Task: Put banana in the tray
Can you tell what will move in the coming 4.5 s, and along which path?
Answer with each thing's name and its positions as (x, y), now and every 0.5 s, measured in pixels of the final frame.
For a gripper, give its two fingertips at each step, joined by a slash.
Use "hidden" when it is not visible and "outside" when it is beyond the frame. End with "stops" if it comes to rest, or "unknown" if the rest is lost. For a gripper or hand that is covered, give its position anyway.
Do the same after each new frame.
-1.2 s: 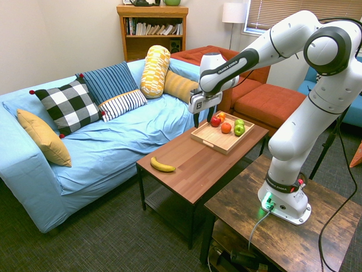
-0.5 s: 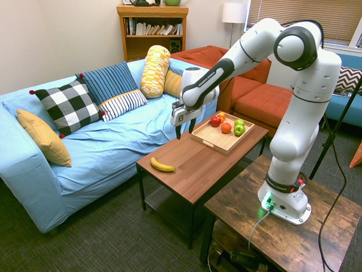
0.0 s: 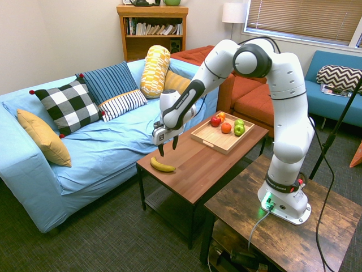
yellow banana: (162, 166) (162, 166) (162, 166) (166, 159) (176, 144) (186, 129) (203, 130) (215, 135) (216, 138) (215, 139)
robot gripper: (162, 156)/(174, 150) (157, 167)/(168, 160) (156, 170)/(167, 163) (161, 164)/(170, 158) (171, 147)/(178, 142) (180, 131)/(186, 127) (197, 131)/(203, 128) (209, 135)/(215, 133) (211, 138)/(216, 136) (209, 139)/(215, 137)

